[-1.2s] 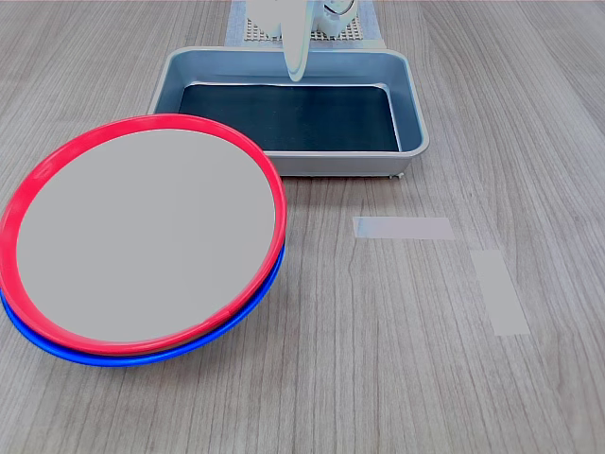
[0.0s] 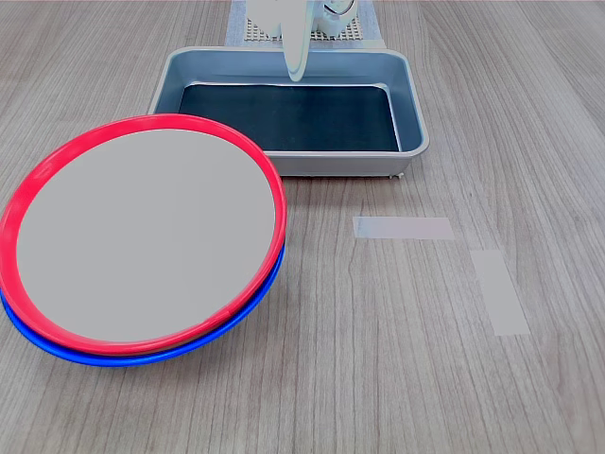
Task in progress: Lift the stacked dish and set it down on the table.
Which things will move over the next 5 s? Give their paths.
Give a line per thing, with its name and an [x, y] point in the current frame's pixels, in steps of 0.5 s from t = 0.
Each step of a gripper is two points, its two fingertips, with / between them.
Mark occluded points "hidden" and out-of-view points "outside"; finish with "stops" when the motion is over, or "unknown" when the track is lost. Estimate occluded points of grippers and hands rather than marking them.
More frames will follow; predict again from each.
red-rimmed white dish: [142, 236] [142, 236] [142, 236] [142, 236] [142, 236] [142, 235] [141, 234] [141, 233] [142, 241] [144, 251] [139, 244]
white robot gripper: [294, 74]/[296, 80] [298, 77]/[300, 84] [227, 69]/[238, 72] [163, 139]/[184, 124] [148, 146]/[166, 135] [146, 131]/[162, 125] [145, 115]/[159, 114] [144, 99]/[156, 103] [145, 126]/[157, 124] [147, 164]/[159, 154] [148, 185]/[161, 176]

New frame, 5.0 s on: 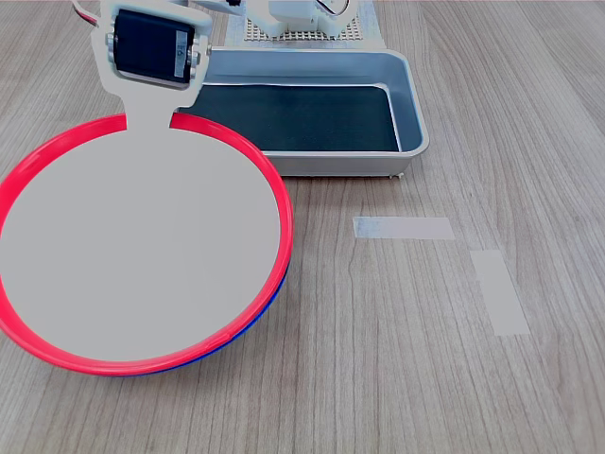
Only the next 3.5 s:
red-rimmed white dish: [139, 244] [212, 203] [374, 185] [447, 260] [445, 258] stops
white robot gripper: [148, 185]/[161, 176] [194, 115]/[202, 110] [319, 97]/[313, 94] [389, 187]/[372, 181] [388, 187]/[368, 179] outside outside [285, 70]/[288, 78]

